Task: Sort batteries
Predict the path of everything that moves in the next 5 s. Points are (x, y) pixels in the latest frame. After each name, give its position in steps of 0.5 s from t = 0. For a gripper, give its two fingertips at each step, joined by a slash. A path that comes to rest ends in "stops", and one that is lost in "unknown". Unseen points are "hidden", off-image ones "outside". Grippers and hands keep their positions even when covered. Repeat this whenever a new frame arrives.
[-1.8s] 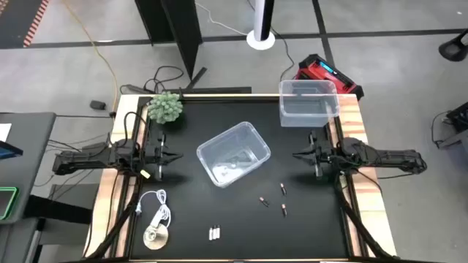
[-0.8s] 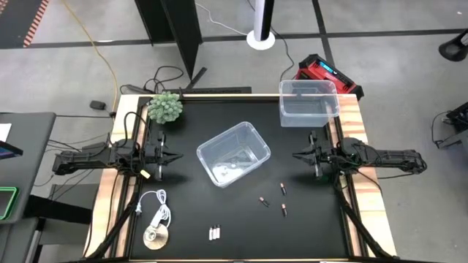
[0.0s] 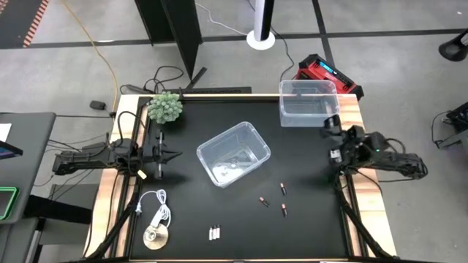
right gripper: (320, 131)/(321, 130) (293, 163)/(293, 161) (288, 183)/(285, 177) (285, 194)/(281, 186) (286, 193)/(280, 187) (286, 192)/(280, 187) (286, 191)/(280, 188) (285, 190)/(280, 188) (283, 184)/(279, 182) (288, 138)/(287, 134) (293, 119)/(293, 115)

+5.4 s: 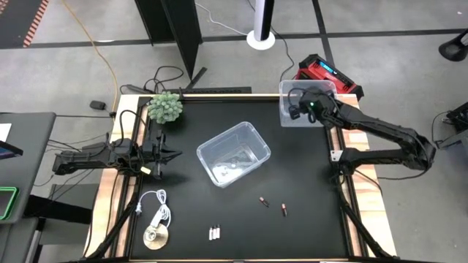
black and copper battery: (284, 210) (284, 210) (284, 210) (284, 210) (284, 210) (284, 210) hidden hidden (282, 197) hidden hidden
left gripper: (183, 151)/(183, 153) (182, 151)/(182, 152) (182, 151)/(182, 152) (182, 150)/(182, 151) (181, 147)/(181, 151) (180, 143)/(180, 149) (180, 139)/(181, 147) (192, 141)/(193, 149) (206, 145)/(206, 154) (207, 151)/(206, 159) (207, 153)/(206, 161)
right gripper: (296, 112)/(296, 107) (292, 118)/(292, 110) (289, 159)/(287, 149) (290, 204)/(284, 195) (289, 212)/(282, 205) (288, 211)/(282, 207) (287, 210)/(283, 208) (286, 205)/(282, 203) (284, 199)/(280, 197) (279, 192)/(276, 190) (275, 190)/(272, 187)

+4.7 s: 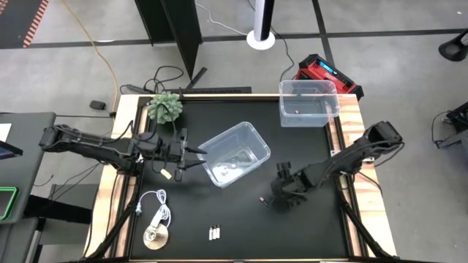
right gripper: (277, 190)/(274, 187) (273, 190)/(270, 187) (268, 190)/(265, 187) (270, 187)/(268, 184) (273, 176)/(271, 173) (278, 153)/(276, 149) (282, 129)/(282, 126) (289, 112)/(289, 109) (292, 113)/(293, 108) (284, 124)/(285, 116) (274, 160)/(273, 152)

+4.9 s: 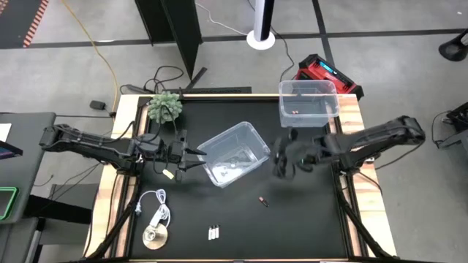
black and copper battery: (264, 202) (264, 202) (264, 202) hidden hidden hidden (260, 199) (258, 200) (264, 168) hidden hidden
right gripper: (275, 154)/(274, 145) (269, 185)/(266, 177) (266, 204)/(261, 197) (265, 203)/(262, 198) (265, 203)/(263, 199) (264, 202)/(262, 198) (261, 202)/(260, 197) (258, 203)/(258, 198) (263, 170)/(265, 166) (275, 137)/(277, 133) (288, 119)/(289, 116)

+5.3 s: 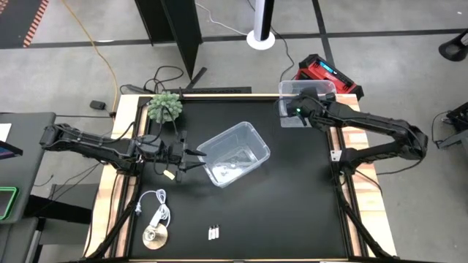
white battery: (214, 232) (214, 232) (214, 232) (214, 232) (214, 232) (214, 232) (214, 232) (214, 232) (217, 232) (222, 232) (226, 232)
white battery: (217, 232) (217, 232) (217, 232) (217, 232) (217, 232) (217, 232) (217, 232) (218, 232) (221, 232) (227, 232) (232, 232)
left gripper: (207, 155)/(206, 164) (207, 159)/(206, 167) (207, 162)/(205, 171) (207, 180)/(199, 191) (205, 205)/(193, 215) (209, 222)/(199, 230) (213, 228)/(204, 236) (213, 230)/(205, 237) (214, 231)/(206, 237) (215, 232)/(209, 236) (215, 231)/(210, 234)
right gripper: (295, 109)/(297, 105) (288, 109)/(291, 102) (280, 109)/(284, 99) (274, 114)/(281, 102) (273, 123)/(281, 109) (274, 129)/(281, 115) (273, 131)/(281, 117) (273, 132)/(281, 118) (273, 132)/(281, 118) (273, 133)/(281, 119) (273, 137)/(281, 122)

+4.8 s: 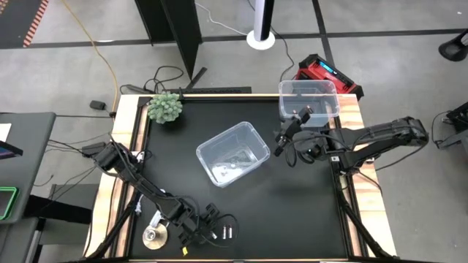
white battery: (213, 234) (212, 231) (223, 186) (224, 168) (225, 156) (225, 154) stops
left gripper: (215, 232)/(211, 235) (214, 229)/(210, 232) (223, 183)/(222, 188) (224, 165)/(223, 170) (226, 166)/(224, 171) (229, 195)/(224, 201) (232, 224)/(224, 230) (233, 231)/(225, 237) stops
right gripper: (273, 134)/(281, 120) (273, 142)/(281, 126) (272, 153)/(279, 137) (267, 165)/(271, 152) (263, 172)/(266, 160) (262, 169)/(265, 158) stops

